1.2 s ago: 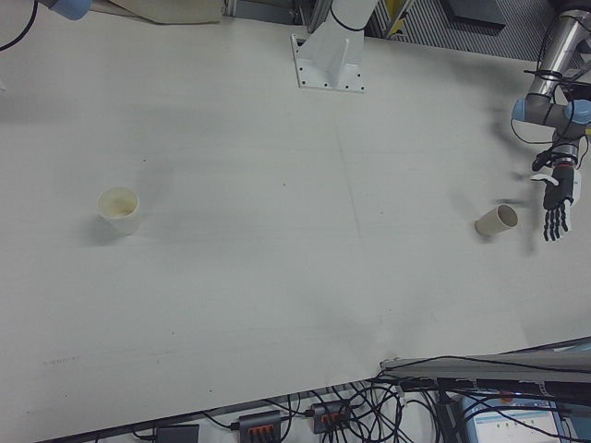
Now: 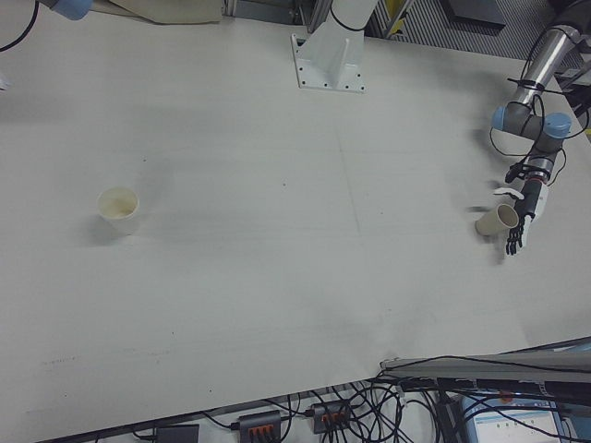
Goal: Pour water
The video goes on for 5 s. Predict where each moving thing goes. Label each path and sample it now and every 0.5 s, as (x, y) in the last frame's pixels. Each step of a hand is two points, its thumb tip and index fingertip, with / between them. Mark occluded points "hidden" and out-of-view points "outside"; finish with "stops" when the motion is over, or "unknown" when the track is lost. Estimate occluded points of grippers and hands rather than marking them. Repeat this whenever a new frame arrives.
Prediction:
white ribbed cup: (119, 210) (119, 210) (119, 210) (119, 210) (119, 210) (119, 210) (119, 210) (119, 210) (151, 203) (208, 191) (264, 179)
beige paper cup: (496, 221) (495, 221) (499, 219) (508, 215) (517, 211) (524, 206) (526, 205) (526, 204) (525, 205) (523, 207) (520, 208)
left robot hand: (9, 86)/(0, 141) (8, 83)/(0, 139) (9, 83)/(0, 139) (12, 86)/(0, 141) (16, 89)/(0, 143) (8, 125)/(0, 183) (51, 152)/(42, 211) (104, 174)/(93, 234) (156, 179)/(150, 237) (206, 171)/(210, 225) (257, 163)/(271, 213)
right robot hand: (494, 192)/(522, 246) (490, 200)/(512, 251) (492, 203)/(509, 249) (502, 200)/(512, 237) (512, 197)/(516, 226) (521, 190)/(523, 218) (523, 189)/(525, 216) (523, 188)/(526, 215) (522, 189)/(525, 216) (519, 191)/(522, 218) (517, 193)/(518, 220)

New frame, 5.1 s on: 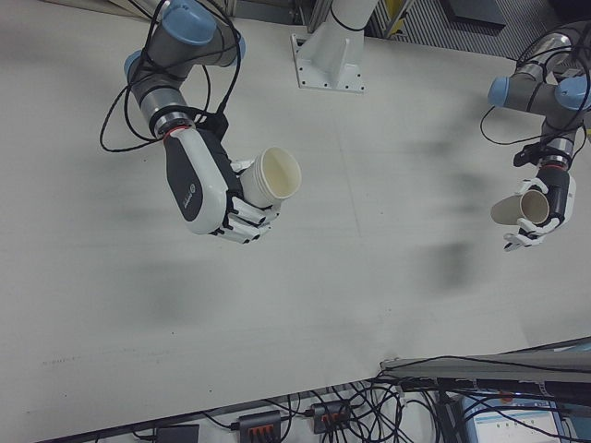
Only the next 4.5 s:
white ribbed cup: (271, 177) (384, 146) (496, 120) (558, 114) (510, 136) (456, 157) (299, 149) hidden hidden hidden
beige paper cup: (520, 209) (513, 203) (500, 196) (485, 188) (488, 187) (494, 186) (548, 193) (562, 206) (566, 213) (567, 215)
left robot hand: (263, 162)/(279, 211) (365, 138)/(389, 191) (471, 115)/(504, 165) (537, 108)/(574, 149) (492, 128)/(517, 168) (441, 147)/(456, 186) (287, 136)/(304, 189) (87, 126)/(98, 171) outside outside
right robot hand: (516, 193)/(518, 221) (506, 187)/(507, 215) (491, 178)/(490, 205) (478, 167)/(473, 194) (482, 164)/(478, 194) (489, 162)/(485, 193) (544, 174)/(547, 202) (559, 189)/(562, 215) (561, 199)/(567, 222) (558, 203)/(567, 223)

